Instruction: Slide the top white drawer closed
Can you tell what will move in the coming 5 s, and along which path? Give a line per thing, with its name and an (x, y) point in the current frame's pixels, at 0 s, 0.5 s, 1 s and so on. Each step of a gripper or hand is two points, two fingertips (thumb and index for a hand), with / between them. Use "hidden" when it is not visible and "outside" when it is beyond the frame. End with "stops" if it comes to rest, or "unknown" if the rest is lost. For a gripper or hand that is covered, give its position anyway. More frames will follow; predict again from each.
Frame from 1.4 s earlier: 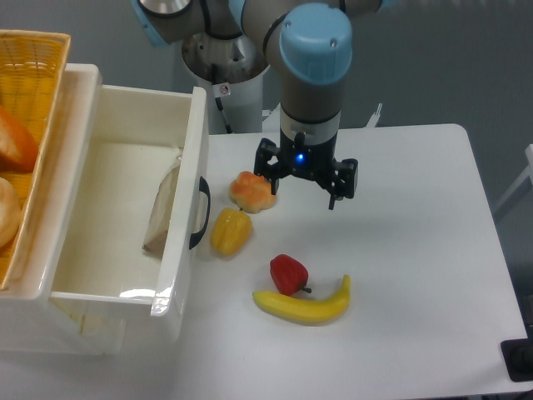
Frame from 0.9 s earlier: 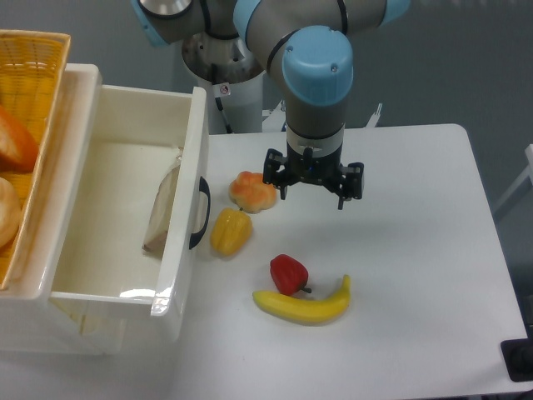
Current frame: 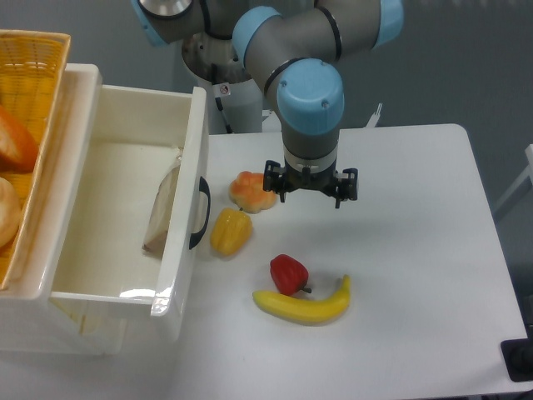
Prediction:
white drawer with black handle: (135, 205) (135, 205) (135, 205) (135, 205) (135, 205) (134, 205) (131, 204) (127, 204) (113, 202) (100, 200) (84, 199)
bagged bread slice: (164, 208) (164, 208) (164, 208) (164, 208) (164, 208) (163, 207) (159, 207) (154, 207) (135, 205) (117, 203) (97, 201)
gripper: (334, 202)/(284, 197) (326, 214)/(277, 208) (299, 234)/(252, 226) (281, 243)/(235, 235) (274, 244)/(228, 236) (270, 243)/(224, 235) (264, 244)/(218, 234) (258, 243)/(212, 233) (247, 243)/(200, 231) (229, 243)/(182, 230) (212, 244)/(166, 228)

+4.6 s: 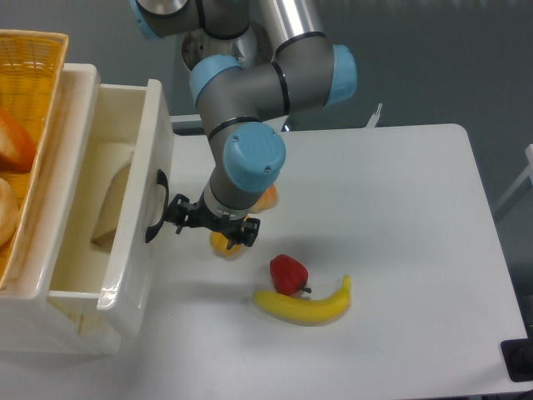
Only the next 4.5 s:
white drawer with black handle: (98, 200) (82, 198) (69, 197) (65, 196) (61, 196) stops
bagged bread slice: (115, 203) (95, 201) (79, 200) hidden hidden hidden hidden hidden hidden hidden
human hand: outside outside outside outside outside outside outside outside (103, 398)/(100, 366) (105, 268)/(102, 223)
gripper: (226, 243)/(179, 229) (209, 244)/(163, 228) (197, 243)/(150, 226) (189, 242)/(143, 225) (187, 242)/(139, 225) (184, 241)/(137, 225) (188, 242)/(141, 226) (258, 241)/(209, 227) (341, 209)/(291, 199) (391, 155)/(339, 139)

